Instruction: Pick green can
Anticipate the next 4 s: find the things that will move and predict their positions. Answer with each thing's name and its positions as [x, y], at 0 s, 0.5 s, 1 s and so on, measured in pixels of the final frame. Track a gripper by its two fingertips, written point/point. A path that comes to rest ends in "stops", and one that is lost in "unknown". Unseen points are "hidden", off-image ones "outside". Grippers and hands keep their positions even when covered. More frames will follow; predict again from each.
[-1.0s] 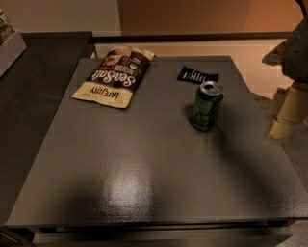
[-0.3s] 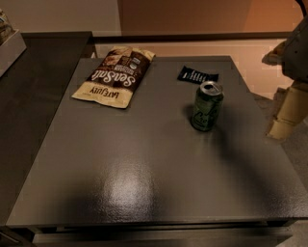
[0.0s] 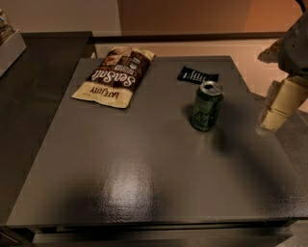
green soda can: [207, 106] [207, 106] [207, 106] [207, 106] [207, 106] [207, 106] [207, 105] [207, 102] [211, 93]
robot gripper: [262, 131]/[259, 57] [248, 126]/[250, 59] [231, 120]/[238, 60] [218, 117]/[228, 61] [212, 116]/[221, 66] [209, 115]/[215, 74] [207, 108]/[210, 87] [208, 104]/[211, 84] [213, 94]/[215, 73]

